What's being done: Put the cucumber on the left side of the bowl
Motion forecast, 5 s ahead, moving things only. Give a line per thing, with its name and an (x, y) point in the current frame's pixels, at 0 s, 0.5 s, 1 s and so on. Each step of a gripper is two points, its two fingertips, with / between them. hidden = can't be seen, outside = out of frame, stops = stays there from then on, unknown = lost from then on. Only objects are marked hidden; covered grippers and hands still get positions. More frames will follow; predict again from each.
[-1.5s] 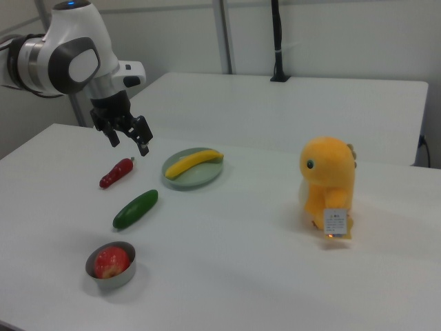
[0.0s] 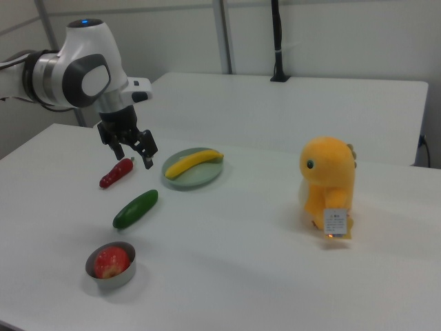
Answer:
green cucumber: (136, 209) (136, 209) (136, 209) (136, 208) (136, 200) (136, 193) (100, 212) (92, 229) (88, 245) (84, 261) (85, 261)
gripper: (150, 166)/(124, 158) (144, 187)/(118, 181) (147, 196)/(122, 191) (149, 210)/(125, 207) (147, 214)/(134, 213) (148, 200)/(135, 199) (110, 217)/(96, 216) (94, 245)/(79, 244) (93, 249)/(76, 248) (95, 249)/(73, 248) (101, 227)/(73, 226)

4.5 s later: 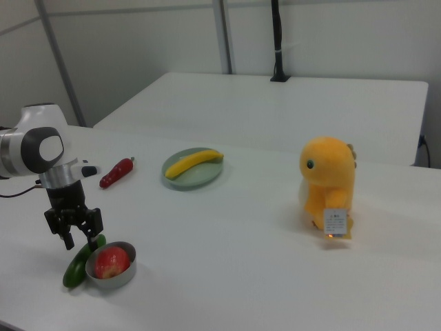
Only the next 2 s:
gripper: (95, 249)/(73, 248) (100, 232)/(72, 231) (140, 161)/(114, 156) (147, 149)/(121, 141) (147, 148)/(121, 140)

